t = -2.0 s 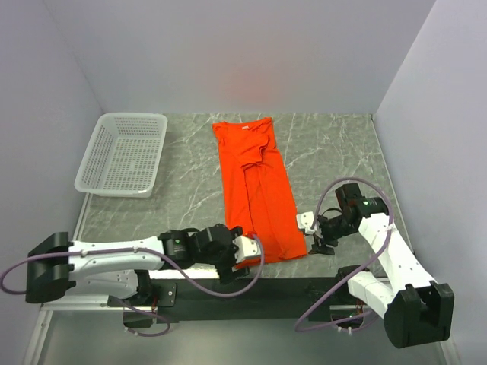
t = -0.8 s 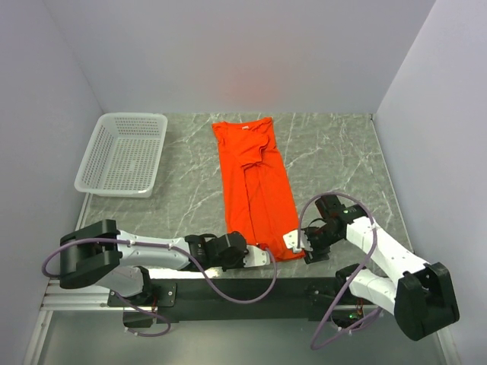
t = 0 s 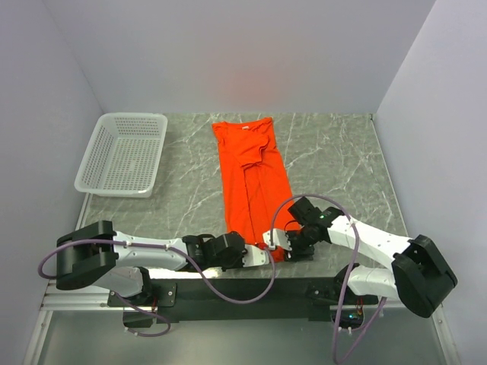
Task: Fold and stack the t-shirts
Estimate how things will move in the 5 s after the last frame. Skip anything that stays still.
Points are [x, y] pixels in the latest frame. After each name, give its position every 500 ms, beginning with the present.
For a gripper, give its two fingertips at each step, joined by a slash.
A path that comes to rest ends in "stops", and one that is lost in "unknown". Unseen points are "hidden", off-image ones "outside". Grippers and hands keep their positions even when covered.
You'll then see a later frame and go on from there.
orange t-shirt: [257, 192] [256, 192] [254, 191] [252, 183] [252, 176] [252, 169] stops
robot's left gripper: [241, 256]/[241, 256] [240, 255]/[240, 256] [241, 253]/[241, 253] [235, 235]/[235, 235] [231, 200]/[231, 200] [233, 175]/[233, 175] [233, 172]/[233, 172] [233, 170]/[234, 170] [230, 159]/[237, 167] [221, 153]/[233, 160] [232, 170]/[234, 171]
robot's right gripper: [294, 261]/[291, 249] [287, 251]/[287, 250] [285, 250]/[285, 250] [286, 238]/[286, 238] [276, 198]/[276, 198] [273, 179]/[273, 179] [272, 176]/[272, 176] [272, 172]/[272, 172] [270, 168]/[275, 164] [276, 158]/[282, 155] [277, 173]/[277, 173]

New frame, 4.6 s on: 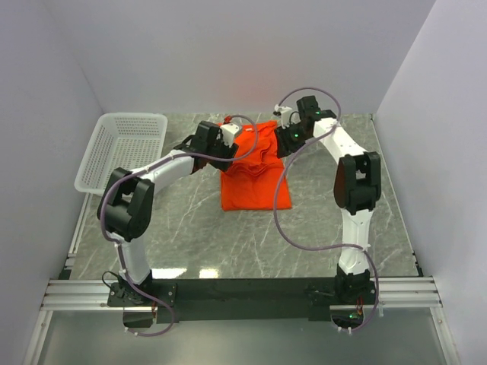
robot's left gripper: [223, 158]/[232, 164] [233, 176]/[234, 177] [233, 174]/[235, 175] [227, 162]/[231, 163] [222, 151]/[229, 153] [214, 166]/[221, 168] [207, 183]/[215, 184] [211, 194]/[219, 195] [218, 207]/[227, 208] [223, 205]/[229, 206] [226, 206]/[228, 206]
robot's right gripper: [277, 157]/[282, 154] [277, 178]/[277, 178] [275, 179]/[275, 179] [276, 180]/[276, 180] [276, 179]/[277, 179] [257, 181]/[257, 181] [255, 166]/[255, 166] [264, 164]/[267, 161] [280, 201]/[282, 195] [284, 202]/[288, 198] [287, 202]/[291, 199]

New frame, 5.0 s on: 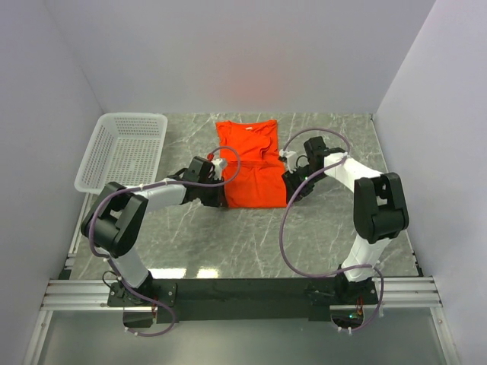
orange t-shirt: [252, 165] [252, 165] [253, 166] [253, 173] [253, 178] [253, 178] [253, 178] [253, 178] [253, 178] [253, 179] [253, 186]
robot's left gripper: [227, 206]/[228, 206] [228, 206]/[228, 206] [226, 209]/[226, 209] [228, 218]/[228, 218] [218, 215]/[226, 217] [212, 194]/[220, 207] [225, 216]/[227, 230] [228, 215]/[230, 228] [229, 213]/[230, 222] [232, 216]/[232, 217] [230, 223]/[230, 224]
robot's right gripper: [287, 203]/[291, 199] [286, 204]/[291, 201] [291, 204]/[291, 204] [296, 210]/[296, 210] [299, 207]/[302, 204] [288, 221]/[286, 208] [288, 224]/[286, 212] [288, 223]/[287, 211] [290, 224]/[289, 212] [290, 214]/[289, 213] [292, 222]/[292, 222]

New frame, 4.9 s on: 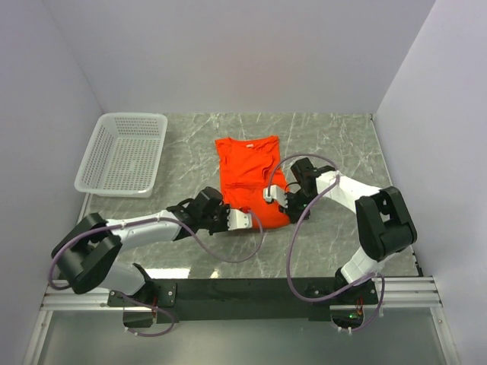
orange t-shirt: [253, 185] [250, 196] [251, 187] [250, 179] [249, 178] [247, 176] stops
robot's left gripper: [230, 222]/[230, 223] [227, 239]/[227, 240] [224, 194]/[224, 195] [227, 165]/[227, 166] [221, 164]/[221, 165] [217, 165]/[217, 166] [204, 135]/[214, 139] [223, 155]/[226, 156] [215, 160]/[220, 160] [202, 152]/[208, 152] [188, 128]/[201, 128]
robot's right gripper: [291, 221]/[291, 221] [294, 226]/[294, 226] [281, 180]/[281, 180] [276, 158]/[276, 158] [273, 157]/[273, 157] [269, 155]/[269, 155] [267, 145]/[276, 142] [262, 148]/[263, 147] [271, 151]/[272, 151] [273, 151]/[280, 149] [272, 164]/[285, 161]

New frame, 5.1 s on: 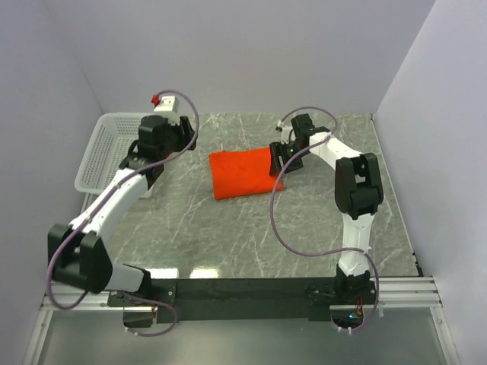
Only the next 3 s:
orange t-shirt: [246, 174] [246, 174] [254, 173] [317, 166] [345, 163] stops
robot's left gripper: [184, 134]/[197, 135] [178, 171]/[192, 170] [180, 172]/[193, 171] [183, 176]/[196, 176] [186, 178]/[199, 177] [162, 159]/[185, 156] [144, 165]/[171, 159]
robot's right gripper: [271, 174]/[283, 172] [267, 179]/[274, 179] [282, 177]/[282, 177] [342, 175]/[342, 175] [368, 170]/[378, 171] [358, 163]/[374, 160] [372, 163]/[400, 161]

